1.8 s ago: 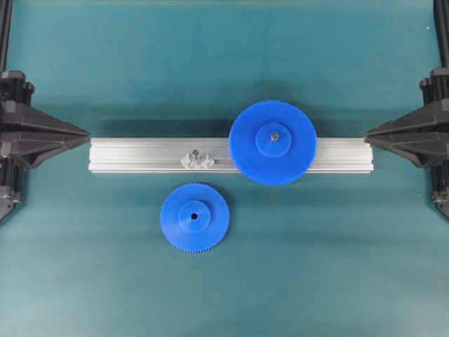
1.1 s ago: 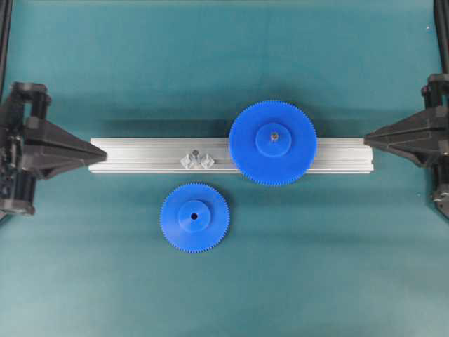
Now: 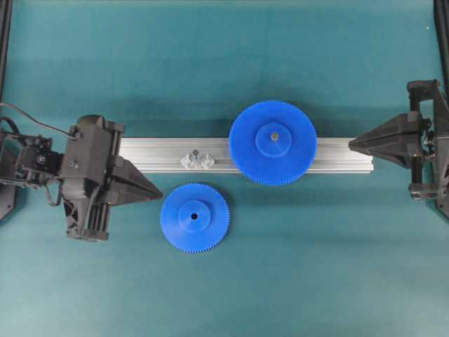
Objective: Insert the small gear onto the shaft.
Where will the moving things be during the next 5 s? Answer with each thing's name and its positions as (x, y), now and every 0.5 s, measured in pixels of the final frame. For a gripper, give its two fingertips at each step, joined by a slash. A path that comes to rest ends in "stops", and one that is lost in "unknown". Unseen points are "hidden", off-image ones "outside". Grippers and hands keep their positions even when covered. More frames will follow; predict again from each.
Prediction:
robot's left gripper: (157, 195)/(157, 198) (169, 205)/(168, 208) (185, 213)/(185, 216) (192, 216)/(192, 219) (192, 217)/(192, 220) (192, 217)/(192, 220) (194, 214)/(194, 217) (197, 214)/(196, 217) (196, 214)/(196, 217) (200, 194)/(198, 240) (199, 194)/(198, 240)

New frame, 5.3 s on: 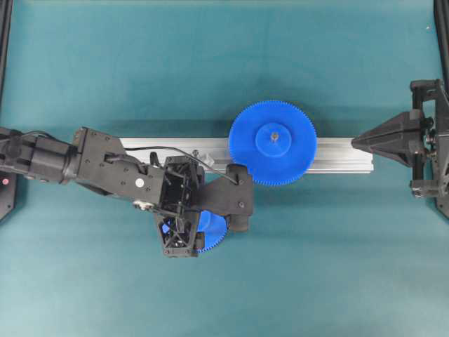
small blue gear: (194, 218) (194, 218) (194, 218) (194, 218) (196, 217) (199, 216) (201, 205) (203, 184) (201, 170) (195, 161) (193, 158)
robot's left gripper: (199, 194)/(198, 240) (199, 195)/(198, 240) (198, 195)/(198, 240) (199, 201)/(198, 235) (199, 201)/(198, 235) (204, 198)/(203, 233) (209, 192)/(205, 229) (207, 162)/(206, 200) (205, 145)/(204, 182) (199, 141)/(198, 178) (197, 136)/(196, 172)

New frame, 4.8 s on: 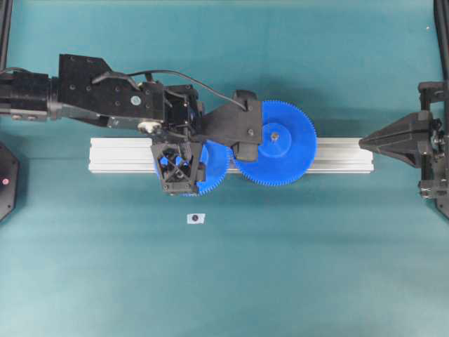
robot's left gripper: (197, 138)/(197, 174) (198, 136)/(197, 172) (199, 136)/(198, 172) (201, 136)/(200, 171) (200, 134)/(199, 168) (189, 133)/(188, 168) (191, 132)/(189, 167) (192, 132)/(191, 167) (193, 132)/(192, 167) (199, 124)/(198, 167) (201, 124)/(199, 167)

